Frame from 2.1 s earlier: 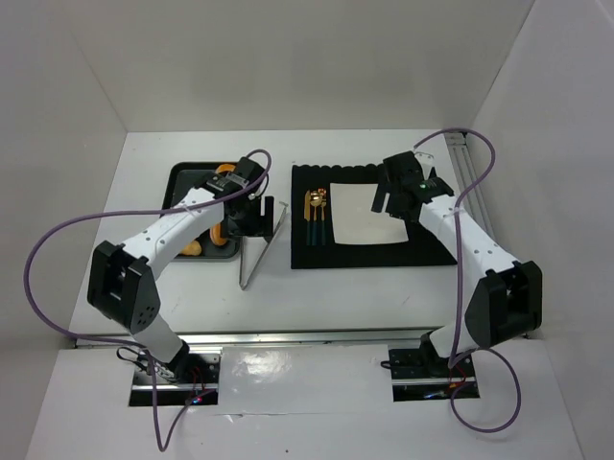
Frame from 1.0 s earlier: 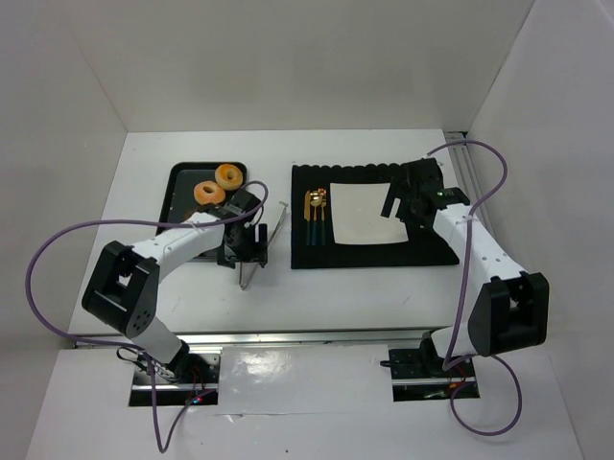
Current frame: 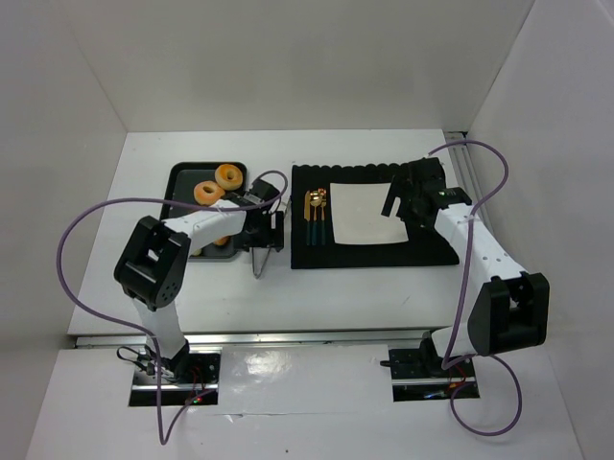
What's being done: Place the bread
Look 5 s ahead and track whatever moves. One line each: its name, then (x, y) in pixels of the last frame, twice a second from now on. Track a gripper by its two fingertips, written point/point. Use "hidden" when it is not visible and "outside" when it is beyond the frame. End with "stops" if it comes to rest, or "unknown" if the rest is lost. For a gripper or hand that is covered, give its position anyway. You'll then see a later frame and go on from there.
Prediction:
metal tongs: (266, 234) (265, 231) (265, 227) (245, 204) (207, 196) (187, 194) (183, 196) (182, 197) (183, 196) (188, 182) (306, 190)
sugared orange bagel: (209, 194) (209, 194) (209, 194) (209, 194) (209, 194) (209, 194) (209, 194) (208, 193) (208, 189) (211, 168) (338, 184)
robot's left gripper: (249, 250)/(277, 249) (247, 238)/(274, 238) (260, 232)/(271, 232) (260, 184)/(266, 184) (199, 200)/(207, 197) (181, 203)/(194, 197) (175, 206)/(189, 197) (183, 208)/(196, 198) (182, 204)/(189, 198) (171, 187)/(179, 182) (300, 194)/(308, 193)
robot's right gripper: (387, 213)/(418, 223) (387, 213)/(418, 223) (385, 213)/(416, 223) (385, 212)/(415, 221) (386, 201)/(417, 211) (386, 201)/(417, 211) (385, 203)/(416, 212) (384, 206)/(414, 215) (381, 207)/(412, 216) (381, 206)/(412, 216) (397, 182)/(429, 195)

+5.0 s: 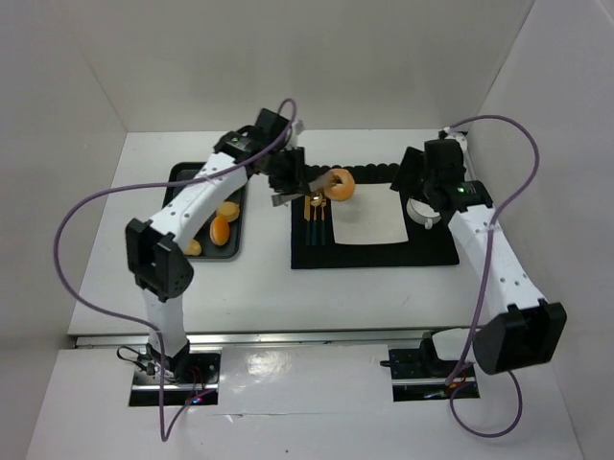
metal tongs: (305, 190) (348, 206) (314, 205) (260, 206) (211, 206) (205, 205) (208, 194) (303, 187) (328, 195) (320, 194) (232, 197)
sugared orange bagel: (338, 184) (380, 208) stops
small round tan bun: (227, 211) hidden hidden hidden (227, 211) (219, 202) (220, 180) (331, 176) (357, 191) stops
robot's left gripper: (300, 194)/(309, 193) (344, 212)/(353, 212) (338, 200)/(354, 200) (219, 187)/(237, 181) (203, 220)/(221, 213) (209, 220)/(218, 216) (197, 193)/(203, 191) (306, 191)/(311, 190) (326, 200)/(335, 199) (316, 195)/(329, 194) (208, 214)/(225, 210)
robot's right gripper: (397, 182)/(430, 195) (419, 176)/(453, 191) (418, 177)/(451, 192) (411, 176)/(444, 190) (405, 178)/(437, 191) (403, 178)/(435, 192) (401, 180)/(433, 193) (407, 178)/(440, 192) (416, 178)/(450, 194) (414, 179)/(447, 194) (406, 180)/(438, 194)

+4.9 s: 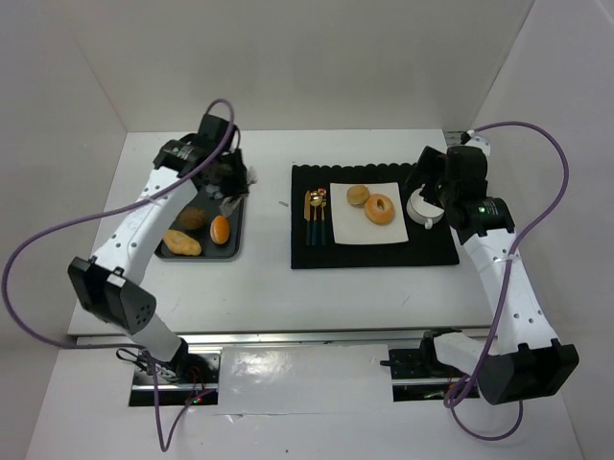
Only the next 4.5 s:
metal tongs: (237, 194) (213, 210) (205, 224) (231, 224) (291, 210) (328, 215) (329, 216) (283, 211) (261, 227) (263, 241)
oval orange bread roll: (220, 230) (220, 230) (220, 230) (249, 222) (317, 205) (357, 210) (360, 216) stops
robot's left gripper: (232, 198)/(247, 195) (194, 224)/(211, 219) (196, 234)/(214, 229) (206, 235)/(215, 232) (267, 199)/(276, 197) (331, 224)/(340, 224) (323, 224)/(339, 224) (272, 208)/(290, 209) (247, 240)/(265, 241) (252, 220)/(282, 223)
robot's right gripper: (410, 179)/(442, 193) (400, 181)/(432, 194) (400, 181)/(431, 194) (400, 181)/(431, 195) (404, 179)/(436, 194) (411, 177)/(444, 192) (410, 178)/(442, 193) (407, 178)/(439, 193) (406, 179)/(438, 194) (399, 185)/(430, 199)

